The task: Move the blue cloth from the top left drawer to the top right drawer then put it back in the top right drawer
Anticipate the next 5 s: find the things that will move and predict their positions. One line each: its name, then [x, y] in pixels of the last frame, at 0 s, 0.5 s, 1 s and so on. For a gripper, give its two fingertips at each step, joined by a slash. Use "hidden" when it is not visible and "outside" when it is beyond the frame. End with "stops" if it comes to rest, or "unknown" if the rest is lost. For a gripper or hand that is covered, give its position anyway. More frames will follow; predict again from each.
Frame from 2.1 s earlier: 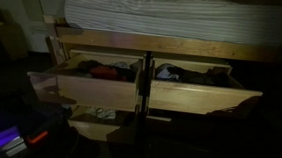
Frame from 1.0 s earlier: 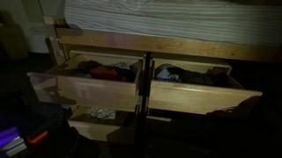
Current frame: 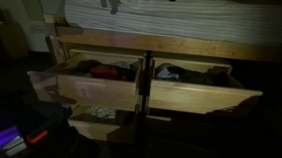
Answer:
gripper: [172, 0]/outside [144, 26]/[121, 13] [161, 57]/[140, 53] [174, 54]/[155, 55] [175, 56]/[158, 57] [180, 58]/[166, 60] [182, 56]/[168, 58] [180, 47]/[165, 50] [178, 55]/[163, 56] [174, 68]/[160, 68] [173, 72]/[159, 72]

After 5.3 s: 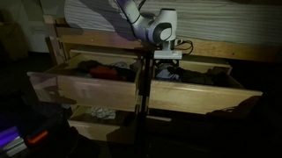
blue cloth: [168, 76] [168, 76] [168, 76] [168, 76] [168, 76] [168, 76] [168, 77] [169, 77] [174, 63] [182, 32] [144, 12]
gripper: [173, 72]/[159, 71] [172, 72]/[160, 72] [171, 76]/[159, 75] [170, 78]/[157, 76] [169, 76]/[157, 74] [167, 76]/[159, 75] [165, 76]/[163, 76] [172, 75]/[172, 75] [186, 40]/[186, 40] outside outside

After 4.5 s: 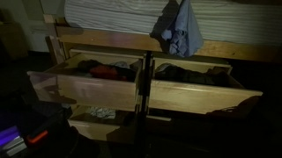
blue cloth: [184, 33] [147, 14] [101, 16] [96, 49] [93, 65] [89, 68] [83, 74] [83, 77] stops
gripper: outside outside outside [90, 17]/[89, 17] [90, 45]/[89, 45] [89, 46]/[88, 47] [91, 47]/[87, 49] [91, 47]/[87, 49] [90, 52]/[81, 54] [92, 56]/[79, 58] [90, 62]/[76, 63]

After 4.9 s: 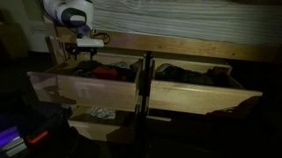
blue cloth: [83, 77] [83, 78] [83, 78] [83, 78] [84, 74] [91, 60] [98, 46] [112, 36] [133, 32] [156, 31] [179, 34]
gripper: [91, 59]/[77, 60] [83, 77]/[69, 78] [85, 79]/[72, 80] [83, 84]/[77, 85] [84, 64]/[84, 64] [83, 35]/[83, 35] [93, 4]/[92, 4] outside outside outside outside

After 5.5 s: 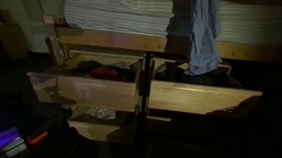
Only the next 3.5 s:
blue cloth: [204, 38] [175, 51] [165, 69] [164, 72] [165, 72] stops
gripper: outside outside [159, 53]/[159, 54] [153, 60]/[153, 60] [168, 59]/[165, 60] [180, 60]/[180, 60] [170, 59]/[166, 60] [167, 60]/[157, 61]

